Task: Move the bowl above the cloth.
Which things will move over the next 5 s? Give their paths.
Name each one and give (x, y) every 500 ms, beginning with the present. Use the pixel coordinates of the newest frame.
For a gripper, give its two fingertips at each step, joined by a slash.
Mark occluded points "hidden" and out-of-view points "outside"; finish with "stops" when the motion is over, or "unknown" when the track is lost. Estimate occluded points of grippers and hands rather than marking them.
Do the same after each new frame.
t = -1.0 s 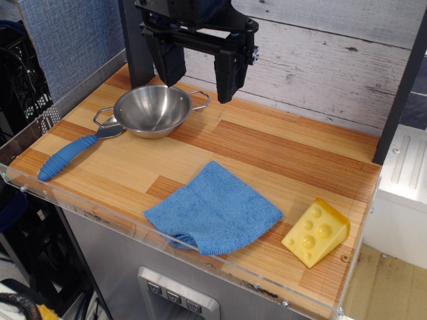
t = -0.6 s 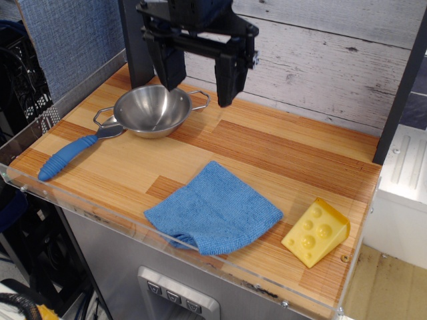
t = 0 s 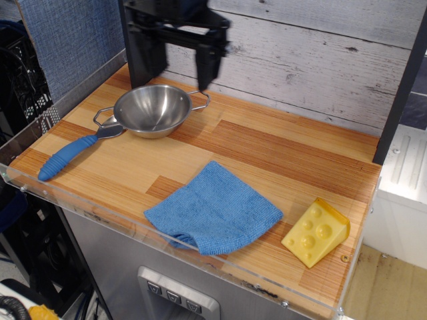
steel bowl with two handles: (153, 111) (152, 111) (151, 111) (150, 105) (142, 105) (187, 95) (288, 117) (284, 143) (280, 150) (285, 149) (289, 158)
black robot gripper: (155, 76)/(203, 91) (156, 104)/(195, 117) (167, 122)/(195, 133) (169, 115)/(184, 125) (162, 101)/(173, 110) (211, 92)/(223, 102) (316, 128)/(330, 137) (311, 157)/(323, 168) (305, 167)/(316, 177) (300, 175)/(320, 189) (281, 143)/(330, 162)

